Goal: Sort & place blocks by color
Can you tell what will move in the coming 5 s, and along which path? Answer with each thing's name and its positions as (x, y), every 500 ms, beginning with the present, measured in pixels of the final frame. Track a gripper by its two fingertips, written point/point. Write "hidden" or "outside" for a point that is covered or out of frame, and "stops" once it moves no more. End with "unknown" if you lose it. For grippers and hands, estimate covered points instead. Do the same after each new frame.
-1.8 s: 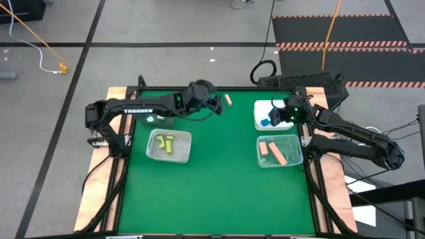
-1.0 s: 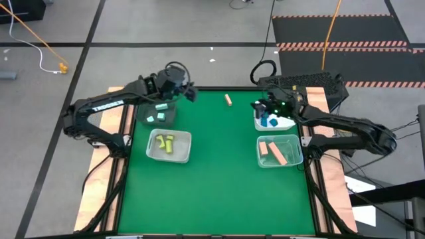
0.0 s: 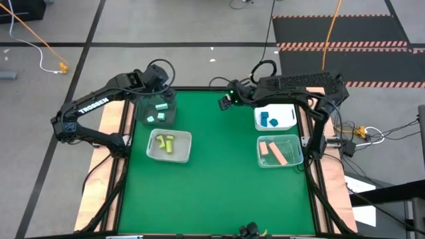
pink cylindrical block: (228, 100) hidden (224, 96) (235, 101) (246, 116) (256, 139) (262, 149) (263, 143) (269, 147) (274, 151) (276, 152)
robot's left gripper: (159, 81)/(168, 86) (156, 82)/(164, 87) (155, 83)/(164, 89) (158, 93)/(167, 98) (168, 117)/(174, 124) (182, 138)/(184, 146) (181, 144)/(182, 151) stops
robot's right gripper: (223, 97)/(231, 94) (221, 102)/(229, 99) (223, 99)/(224, 99) (233, 95)/(234, 94) (251, 121)/(251, 120) (260, 145)/(259, 143) (267, 156)/(266, 155) (262, 145)/(262, 143) (270, 148)/(270, 146) (273, 153)/(275, 150) (272, 156)/(276, 147)

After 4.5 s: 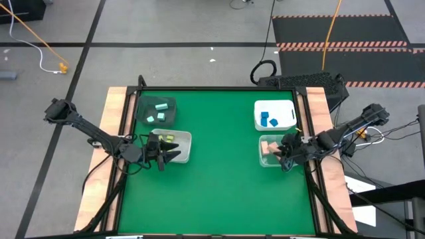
robot's left gripper: (179, 146)/(181, 153) (179, 146)/(181, 153) (179, 146)/(181, 153) (179, 145)/(181, 152) (172, 131)/(172, 137) (162, 108)/(163, 111) (145, 87)/(148, 87) (119, 80)/(120, 78) (109, 79)/(110, 78) stops
robot's right gripper: (273, 153)/(275, 150) (272, 156)/(276, 147) (264, 160)/(265, 147) (264, 146)/(265, 132) (265, 134)/(271, 121) stops

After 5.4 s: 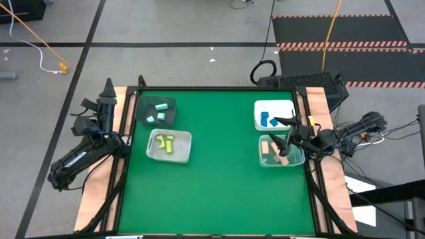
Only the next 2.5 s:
robot's right gripper: (270, 132)/(275, 118) (269, 126)/(273, 112) (276, 103)/(284, 95) stops

